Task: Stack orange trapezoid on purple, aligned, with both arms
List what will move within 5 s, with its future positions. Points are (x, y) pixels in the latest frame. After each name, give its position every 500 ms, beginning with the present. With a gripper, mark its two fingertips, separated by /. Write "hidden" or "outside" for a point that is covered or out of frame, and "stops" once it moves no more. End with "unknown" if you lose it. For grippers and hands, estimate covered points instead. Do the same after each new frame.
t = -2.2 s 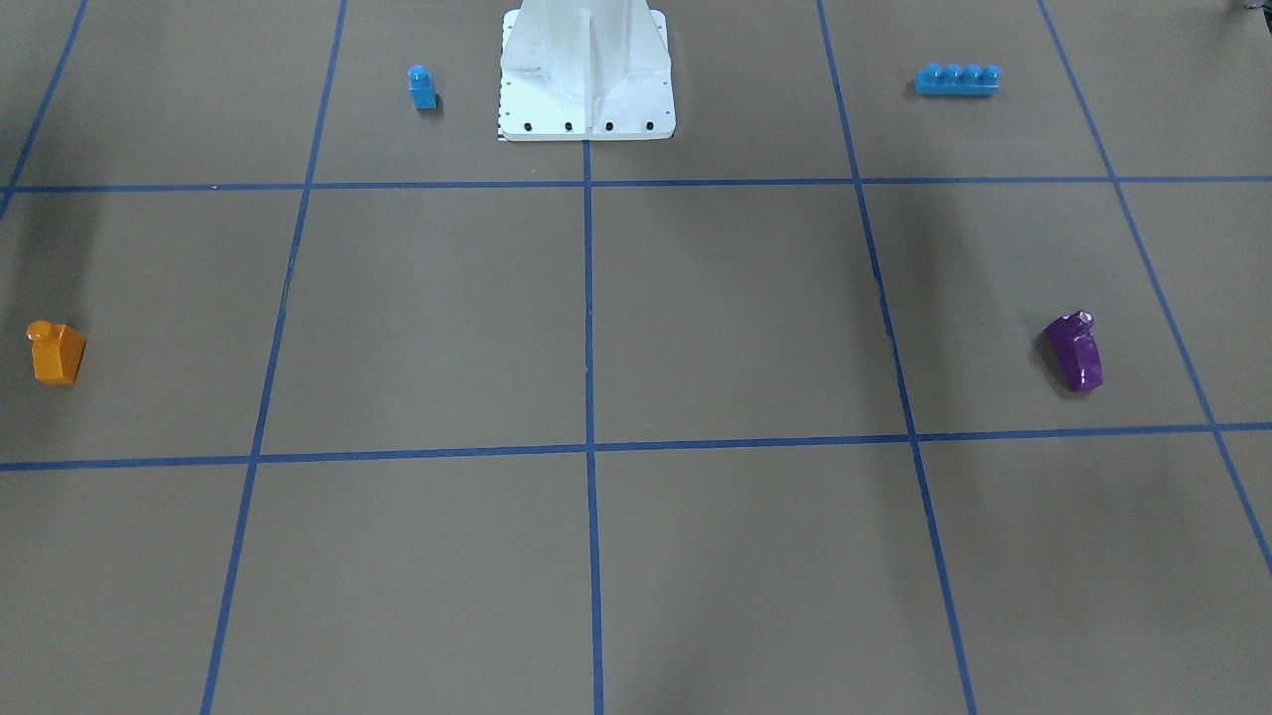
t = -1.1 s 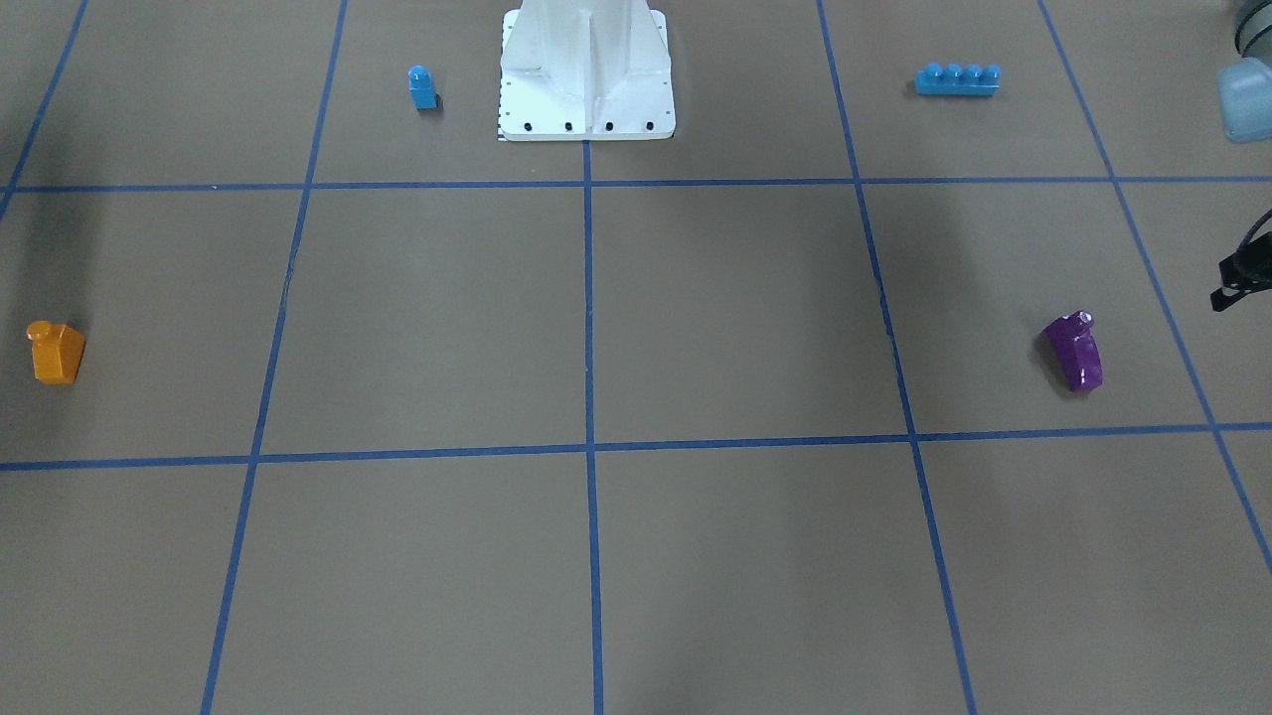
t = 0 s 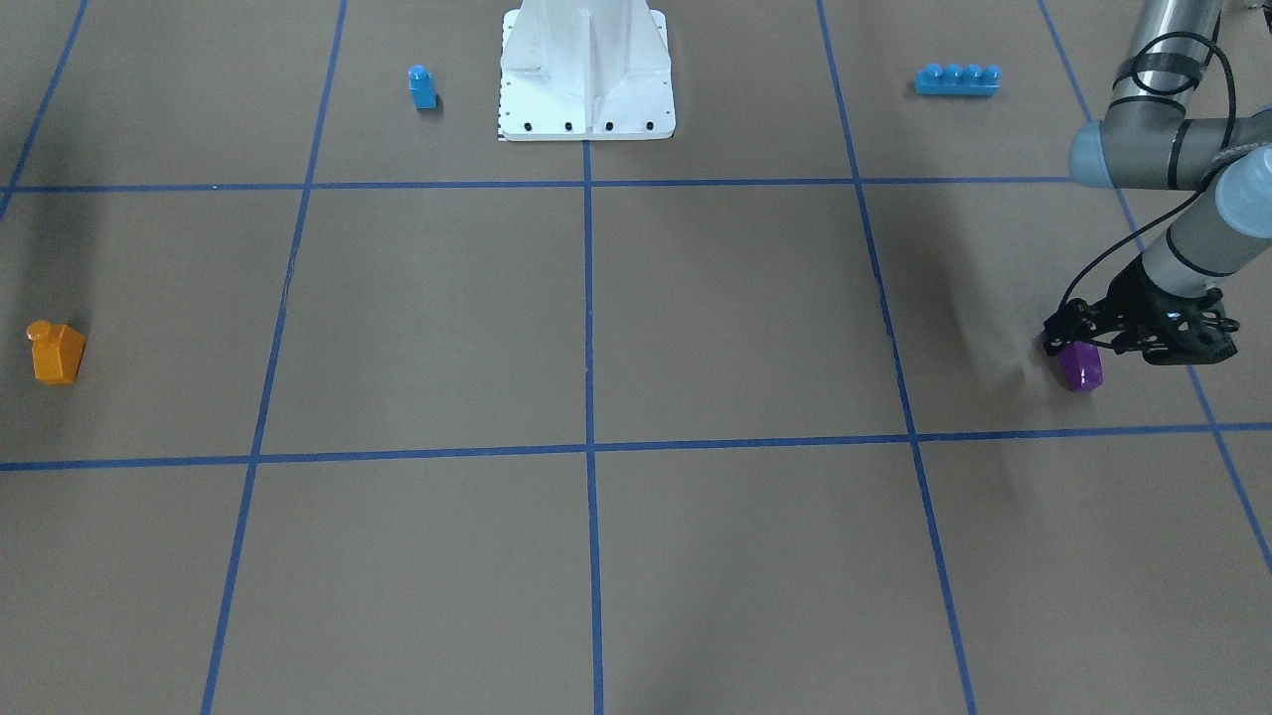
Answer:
purple trapezoid block: (1075, 352) (1038, 353) (1002, 355) (965, 357) (797, 351) (618, 344) (598, 361) (590, 369) stops
robot's left gripper: (1112, 352)/(1049, 353) (1093, 349)/(1057, 350) (1068, 340)/(1043, 339) (982, 348)/(952, 342) (775, 327)/(748, 316) (637, 338)/(613, 326) (610, 365)/(587, 353) (603, 368)/(581, 356) (598, 370)/(550, 343) (614, 405)/(548, 371) (656, 407)/(578, 373)

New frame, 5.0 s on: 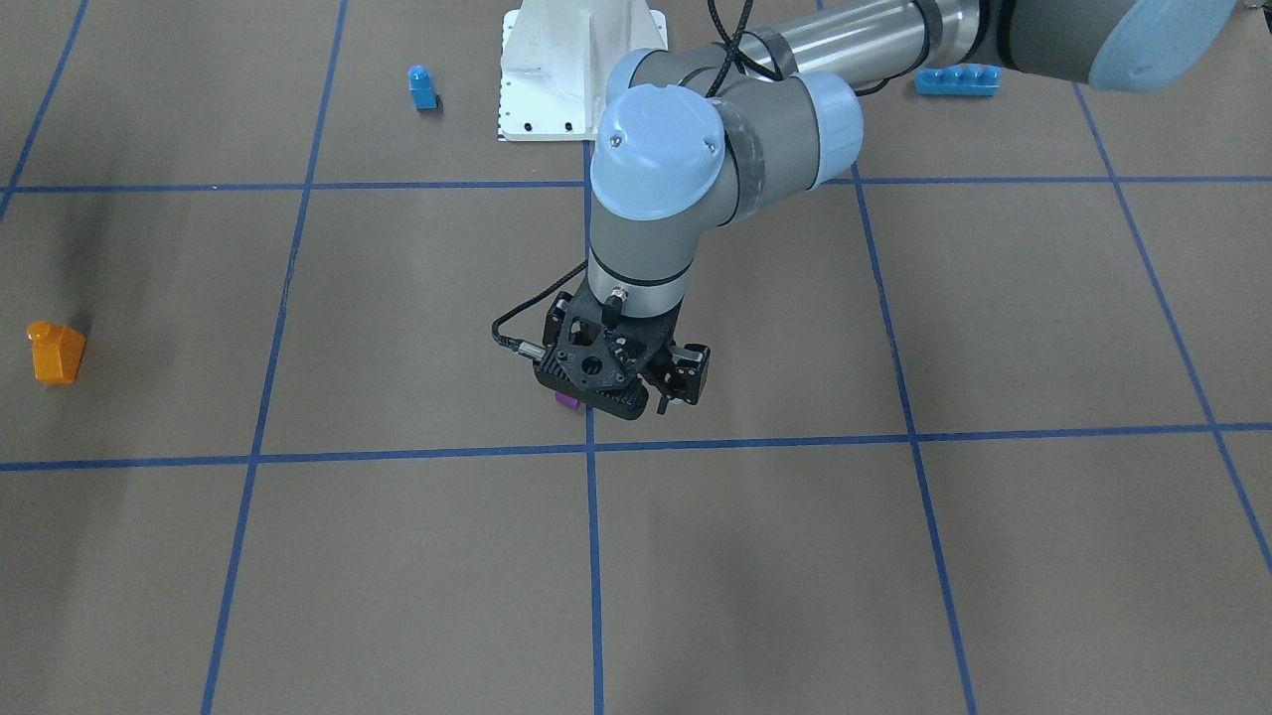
orange trapezoid block: (56, 352) (56, 352) (56, 352) (56, 352) (96, 366) (139, 381) (271, 372) (442, 353) (585, 338) stops
robot's left gripper: (657, 406)/(579, 373) (662, 404)/(583, 371) (663, 404)/(583, 371) (663, 402)/(584, 369) (667, 395)/(586, 363) (734, 391)/(649, 360) (965, 407)/(876, 371) (1148, 399)/(1055, 366) (1189, 388)/(1096, 359) stops
robot's right gripper: outside (42, 334)/outside (78, 340)/(4, 342) (90, 347)/(20, 350) (82, 351)/(55, 352) (128, 368)/(99, 369) (336, 374)/(308, 369) (525, 341)/(500, 329) (606, 343)/(585, 328) stops

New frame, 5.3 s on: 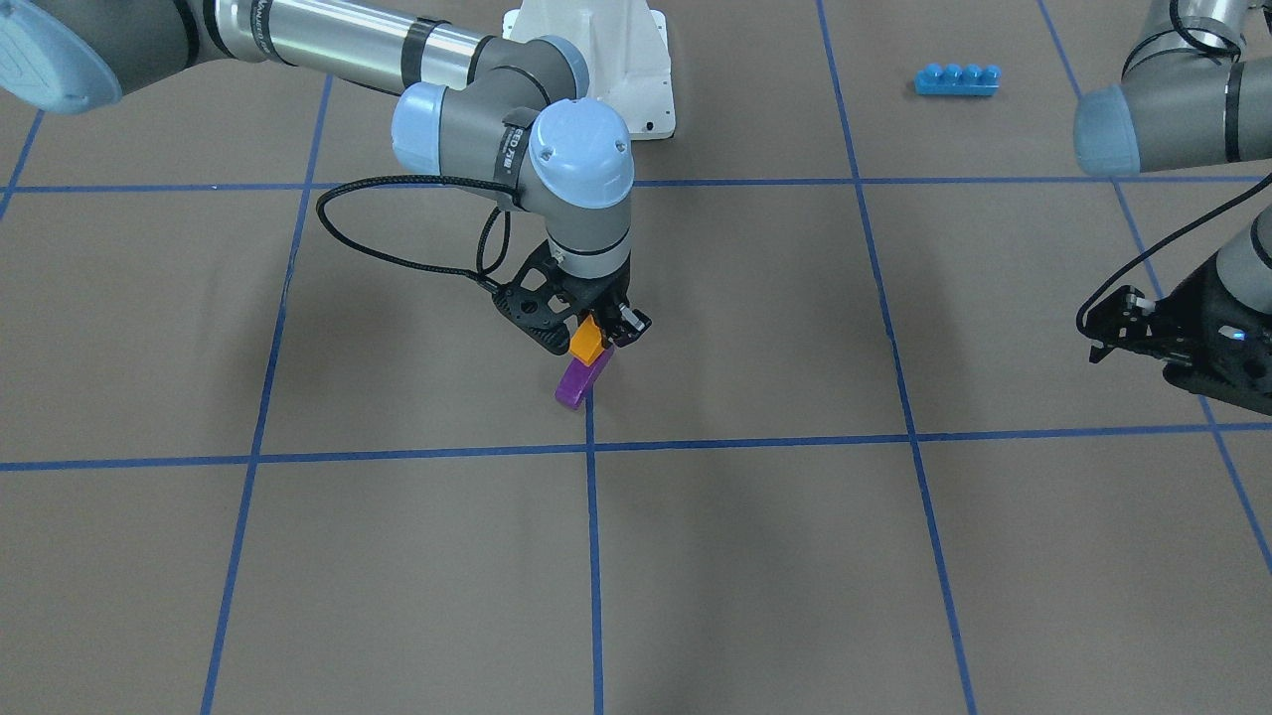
robot's left gripper: (1187, 387)/(1096, 358) (1186, 387)/(1095, 358) (1187, 387)/(1095, 358) (1186, 387)/(1094, 358) (1186, 387)/(1094, 358) (1185, 387)/(1094, 359) (1185, 387)/(1094, 359) (1185, 387)/(1093, 359) (1184, 387)/(1093, 359) (1199, 386)/(1106, 357) outside/(1181, 342)
robot's right gripper: (608, 343)/(588, 327) (606, 344)/(586, 328) (605, 343)/(585, 328) (605, 342)/(585, 327) (605, 346)/(585, 330) (608, 347)/(588, 332) (608, 349)/(588, 334) (612, 352)/(592, 337) (636, 355)/(583, 319) (592, 324)/(524, 284) (315, 322)/(226, 295)

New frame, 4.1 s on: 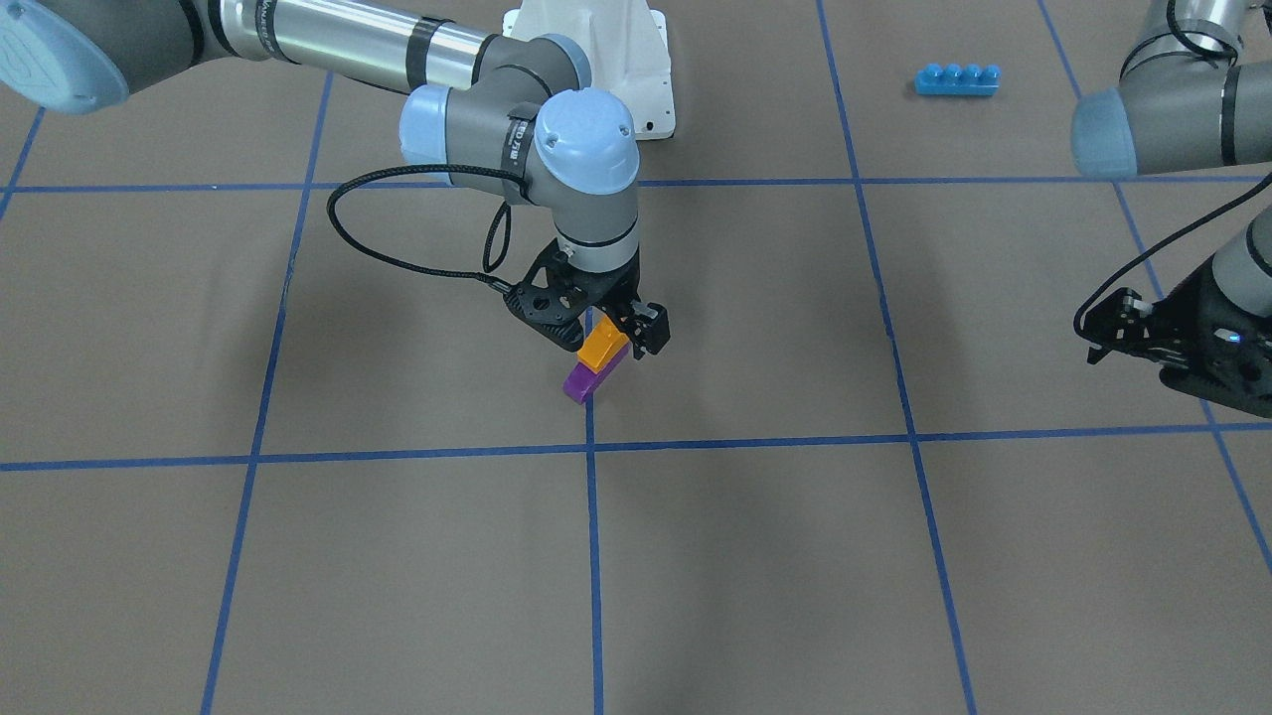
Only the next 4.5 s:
robot's left gripper: (1185, 387)/(1094, 359) (1203, 385)/(1111, 356) outside/(1191, 338) outside outside outside outside stops
robot's right gripper: (638, 355)/(581, 317) (574, 317)/(504, 278) (271, 325)/(181, 300) outside outside stops

